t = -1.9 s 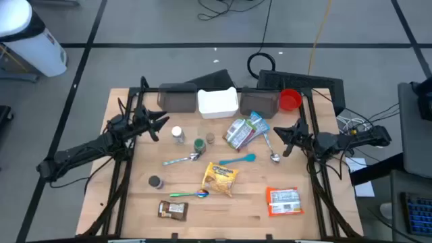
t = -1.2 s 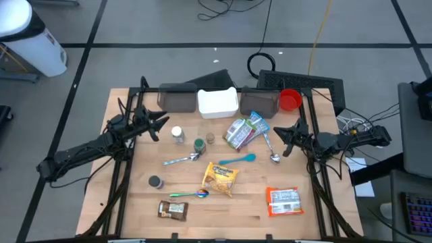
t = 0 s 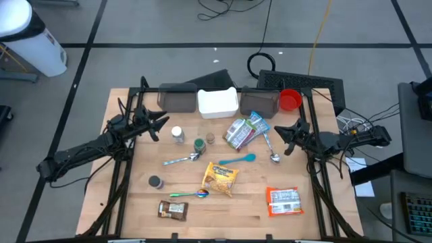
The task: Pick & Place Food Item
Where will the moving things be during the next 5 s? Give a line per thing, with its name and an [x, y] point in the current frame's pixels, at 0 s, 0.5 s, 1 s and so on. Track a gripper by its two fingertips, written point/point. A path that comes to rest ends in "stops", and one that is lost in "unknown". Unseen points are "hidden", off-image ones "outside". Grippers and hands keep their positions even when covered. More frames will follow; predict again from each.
robot's left gripper: [168, 112]/[170, 117] [167, 111]/[169, 116] [169, 114]/[170, 119] [169, 114]/[171, 121] [171, 114]/[174, 123] [174, 113]/[177, 122] [175, 115]/[178, 124] [174, 115]/[178, 124] [174, 115]/[178, 124] [174, 116]/[178, 125] [174, 121]/[178, 129]
robot's right gripper: [272, 130]/[272, 130] [273, 128]/[273, 128] [275, 125]/[275, 125] [274, 124]/[274, 124] [264, 135]/[264, 133] [245, 137]/[248, 128] [241, 122]/[245, 114] [239, 121]/[242, 114] [239, 120]/[241, 113] [238, 123]/[240, 117] [238, 123]/[240, 117]

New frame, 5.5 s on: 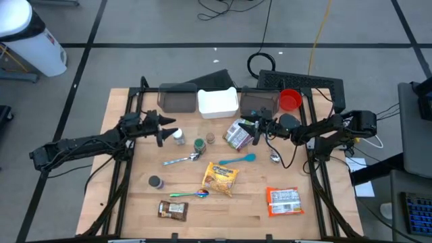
robot's left gripper: [176, 120]/[179, 129] [175, 112]/[177, 121] [175, 113]/[178, 123] [174, 114]/[179, 126] [175, 120]/[179, 132] [176, 123]/[179, 136] [175, 125]/[179, 138] [174, 125]/[179, 138] [176, 127]/[181, 140] stops

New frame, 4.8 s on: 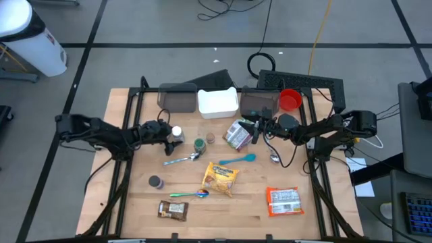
white-capped spice bottle: [178, 135] [178, 134] [178, 133] [178, 132] [179, 131] [182, 130] [187, 126] [187, 119] [193, 118] [202, 121] [203, 120]
robot's left gripper: [178, 130]/[183, 142] [178, 130]/[183, 142] [179, 128]/[183, 141] [179, 131]/[183, 138] [180, 129]/[183, 136] [186, 127]/[189, 135] [191, 124]/[193, 132] [190, 117]/[192, 126] [197, 117]/[198, 126] [207, 119]/[206, 128] [206, 118]/[206, 127]
robot's right gripper: [238, 122]/[241, 116] [238, 122]/[241, 116] [238, 122]/[241, 116] [238, 122]/[241, 116] [238, 122]/[241, 116] [239, 120]/[241, 113] [240, 116]/[242, 108] [223, 113]/[226, 105] [216, 116]/[218, 103] [211, 123]/[211, 110] [208, 121]/[207, 108]

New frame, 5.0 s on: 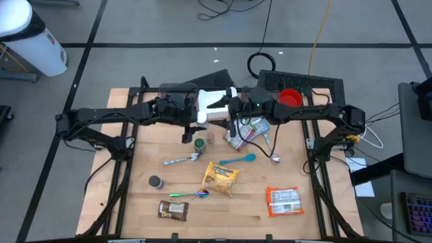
white-capped spice bottle: [203, 120] [203, 118] [205, 115] [205, 115] [205, 115] [206, 114] [207, 114] [208, 113] [208, 114] [207, 117] [205, 120]
robot's left gripper: [206, 118]/[206, 127] [206, 115]/[207, 124] [209, 115]/[209, 124] [208, 114]/[208, 124] [208, 115]/[208, 124] [208, 113]/[208, 124] [206, 111]/[206, 122] [195, 109]/[195, 120] [193, 114]/[194, 124] [195, 113]/[196, 124] [197, 117]/[197, 128]

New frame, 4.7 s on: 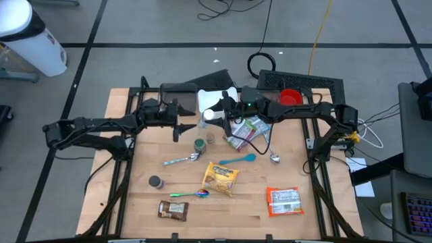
robot's left gripper: [196, 115]/[197, 125] [198, 118]/[197, 128] [207, 119]/[207, 130] [208, 120]/[208, 129] [207, 122]/[207, 130] [205, 119]/[205, 127] [206, 116]/[206, 125] [206, 116]/[206, 125] [206, 116]/[206, 125] [206, 115]/[206, 124] [207, 112]/[207, 123]

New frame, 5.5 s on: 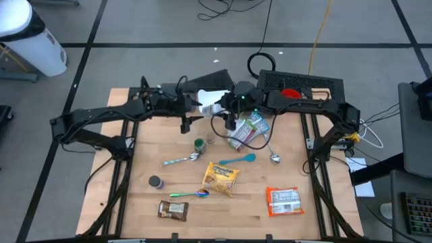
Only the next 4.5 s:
white-capped spice bottle: [212, 110] [225, 94] [244, 75] [248, 76] [247, 81] [246, 85] [246, 88] stops
robot's left gripper: [202, 105]/[203, 117] [192, 112]/[193, 124] [194, 124]/[194, 134] stops
robot's right gripper: [214, 113]/[215, 104] [225, 98]/[227, 89] [239, 77]/[243, 68] [250, 82]/[254, 75] [247, 93]/[250, 86] [243, 92]/[245, 85] stops

